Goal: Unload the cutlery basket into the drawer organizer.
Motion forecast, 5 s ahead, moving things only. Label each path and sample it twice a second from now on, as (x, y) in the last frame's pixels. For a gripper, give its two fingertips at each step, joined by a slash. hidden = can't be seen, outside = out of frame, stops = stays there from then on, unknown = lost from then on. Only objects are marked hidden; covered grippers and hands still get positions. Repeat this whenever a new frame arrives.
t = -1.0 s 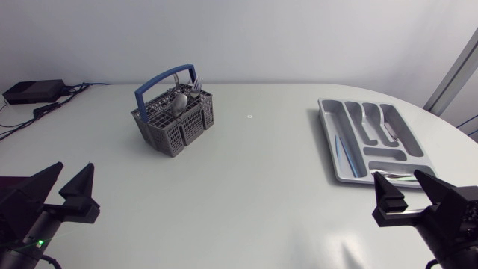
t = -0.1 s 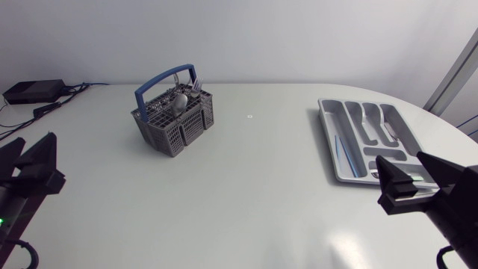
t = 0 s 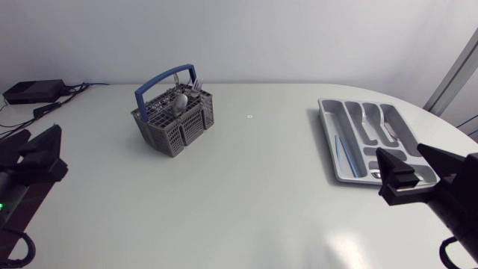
grey cutlery basket with blue handle: (174, 117) (174, 117) (173, 116) (170, 115) (166, 139) (168, 157) stops
robot's left gripper: (37, 135)/(78, 130) (84, 104)/(119, 103) (132, 107)/(154, 113) (143, 106)/(150, 107) (134, 142)/(141, 145) (96, 134)/(116, 148) (95, 161)/(112, 176) (110, 176)/(122, 198) (112, 182)/(123, 205) (116, 181)/(127, 205) (125, 179)/(135, 203)
robot's right gripper: (373, 149)/(416, 146) (338, 153)/(374, 146) (325, 176)/(354, 157) (323, 177)/(350, 157) (321, 175)/(348, 154) (304, 169)/(329, 146) (256, 139)/(278, 120) (214, 111)/(232, 96) (191, 112)/(204, 95) (190, 109)/(195, 102) (213, 117)/(216, 113)

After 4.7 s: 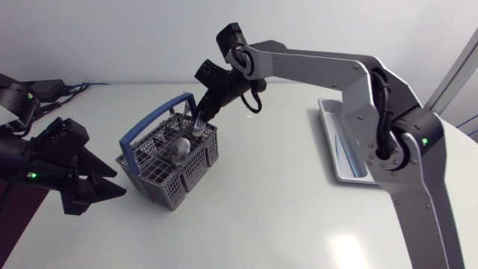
grey cutlery basket with blue handle: (169, 156) (169, 156) (169, 155) (185, 166) (204, 177) (220, 182) (220, 182) (221, 180) (222, 177) (223, 162) (221, 161)
robot's left gripper: (118, 180)/(129, 204) (127, 180)/(137, 204) (121, 177)/(132, 201) (119, 176)/(130, 199) (132, 179)/(141, 206) (136, 192)/(145, 222) (153, 200)/(161, 225) (170, 193)/(173, 201) (179, 167)/(182, 171) (187, 148)/(190, 151) (161, 136)/(166, 141)
robot's right gripper: (196, 116)/(199, 112) (205, 109)/(213, 99) (187, 108)/(195, 98) (197, 111)/(199, 109) (231, 127)/(233, 124) (256, 138)/(273, 117) (277, 142)/(290, 129) (272, 159)/(273, 157) (271, 171)/(272, 169) (268, 165)/(270, 164) (276, 152)/(281, 147)

